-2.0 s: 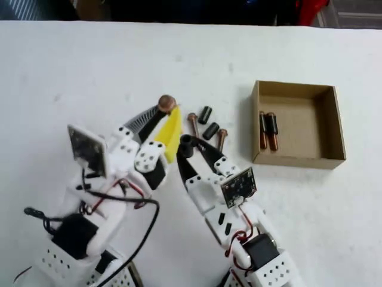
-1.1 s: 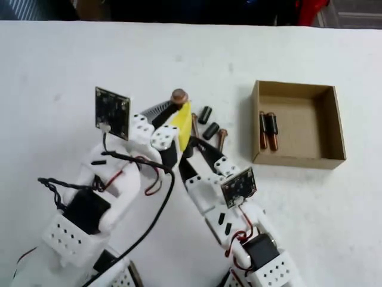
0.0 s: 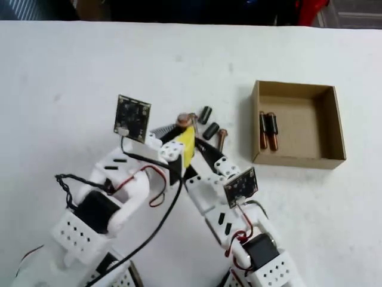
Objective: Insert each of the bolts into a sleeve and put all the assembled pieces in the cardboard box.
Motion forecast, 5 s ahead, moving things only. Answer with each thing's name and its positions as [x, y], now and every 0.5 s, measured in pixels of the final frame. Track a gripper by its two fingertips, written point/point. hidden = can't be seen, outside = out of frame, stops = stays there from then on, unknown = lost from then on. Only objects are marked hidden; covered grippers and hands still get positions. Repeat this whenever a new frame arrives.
copper bolt: [186, 130] [187, 132] [188, 135] [188, 144] [187, 150] [187, 150] [187, 151] [187, 152] [210, 149] [233, 145] [255, 142]
black sleeve: [187, 146] [187, 147] [187, 148] [187, 149] [187, 150] [187, 150] [187, 150] [187, 151] [210, 148] [233, 145] [255, 142]
left gripper: [181, 126]/[193, 126] [183, 127]/[194, 127] [183, 128]/[206, 135] [177, 128]/[207, 137] [174, 125]/[202, 135] [170, 119]/[199, 129] [149, 109]/[174, 117] [116, 98]/[135, 102] [114, 116]/[127, 119] [111, 134]/[120, 136] [109, 152]/[112, 152]
right gripper: [179, 149]/[192, 139] [179, 150]/[193, 140] [180, 151]/[193, 140] [179, 151]/[193, 141] [179, 152]/[193, 142] [179, 151]/[193, 141] [178, 150]/[193, 141] [178, 150]/[193, 142] [201, 147]/[216, 140] [224, 144]/[239, 138] [247, 141]/[263, 135]

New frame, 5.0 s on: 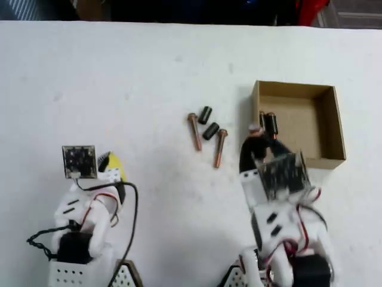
copper bolt: [255, 142] hidden hidden hidden hidden hidden [289, 139] stops
black sleeve: [255, 142] hidden hidden hidden hidden hidden [287, 134] stops
left gripper: [109, 152]/[112, 152] [111, 158]/[114, 159] [112, 162]/[115, 163] stops
right gripper: [247, 141]/[263, 135] [271, 129]/[285, 127] [284, 126]/[297, 125] [280, 133]/[294, 130] [265, 133]/[282, 130] [236, 128]/[256, 125] [206, 123]/[230, 121] [200, 123]/[222, 125] [200, 125]/[219, 131] [201, 126]/[217, 135] [204, 126]/[215, 135]

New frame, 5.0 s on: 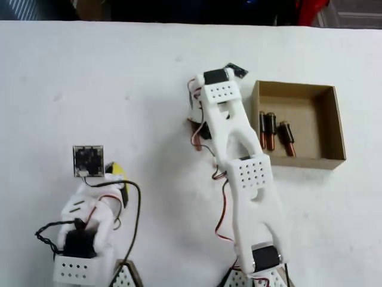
black sleeve: [209, 131] [208, 137] [206, 148] hidden hidden hidden hidden hidden hidden hidden hidden
right gripper: [204, 126]/[215, 135] [202, 134]/[214, 139] [199, 148]/[212, 146] [196, 159]/[207, 154] [198, 172]/[209, 166] [199, 180]/[210, 173] [200, 184]/[211, 177] [196, 187]/[207, 179] [193, 188]/[203, 181] [197, 182]/[207, 175] [202, 171]/[214, 163]

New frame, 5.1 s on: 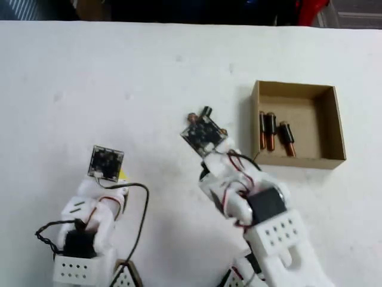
black sleeve: hidden hidden hidden [236, 154] [253, 150] [264, 148] stops
copper bolt: [195, 132] [195, 132] [195, 132] [195, 132] [195, 132] [195, 132] [195, 132] [193, 132] [188, 132] [186, 132] [183, 140]
left gripper: [114, 166]/[118, 166] [112, 165]/[116, 165] [110, 164]/[115, 165] [108, 163]/[113, 164] [149, 145]/[155, 146] [179, 132]/[192, 134] [187, 127]/[207, 127] [184, 124]/[202, 121] [181, 124]/[197, 121] [181, 124]/[192, 123] [178, 131]/[187, 131]
right gripper: [203, 169]/[215, 161] [211, 165]/[224, 158] [220, 160]/[234, 154] [228, 156]/[243, 151] [244, 149]/[260, 147] [256, 145]/[271, 145] stops

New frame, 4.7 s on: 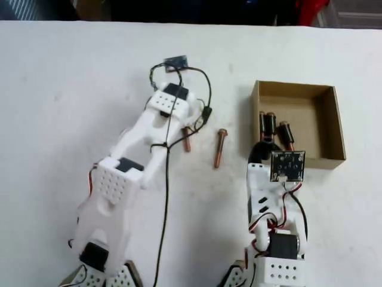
black sleeve: [266, 148] [266, 148] [249, 148] [223, 152] [194, 157] [178, 156] [177, 151] stops
copper bolt: [186, 133] [181, 144] [181, 142] [158, 137] [128, 146] [115, 146] [123, 122] [152, 105] [172, 107] [170, 110] [168, 116]
left gripper: [181, 124]/[190, 124] [177, 135]/[186, 135] [178, 133]/[187, 136] [155, 127]/[165, 129] [125, 133]/[135, 136] [111, 132]/[122, 134] [119, 110]/[131, 110] [148, 98]/[159, 98] [170, 102]/[181, 104] [166, 105]/[178, 106] [164, 112]/[176, 112]
right gripper: [258, 145]/[273, 145] [258, 145]/[273, 145] [240, 146]/[256, 144] [215, 152]/[229, 147] [186, 159]/[200, 151] [170, 157]/[184, 148] [168, 152]/[183, 144] stops

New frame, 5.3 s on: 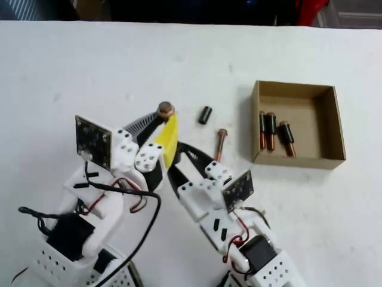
black sleeve: [175, 152] [175, 153] hidden hidden hidden [175, 157] [180, 154] [183, 153] [184, 154] [187, 153] [201, 150]
copper bolt: [167, 117] [171, 129] [172, 137] [173, 143] [174, 147] [175, 154] [180, 153] [184, 152] [184, 154] [188, 153] [201, 150]
left gripper: [163, 114]/[175, 114] [168, 126]/[179, 125] [168, 132]/[179, 132] [168, 137]/[180, 137] [163, 132]/[181, 134] [142, 115]/[172, 122] [109, 110]/[147, 116] [83, 121]/[110, 123] [77, 138]/[90, 138] [80, 152]/[84, 153] [88, 156]/[93, 157]
right gripper: [167, 154]/[181, 144] [167, 155]/[181, 145] [167, 156]/[182, 147] [167, 156]/[183, 148] [168, 155]/[184, 147] [166, 155]/[182, 147] [171, 152]/[186, 145] [174, 151]/[190, 144] [175, 152]/[191, 145] [179, 152]/[194, 145] [192, 148]/[208, 143]

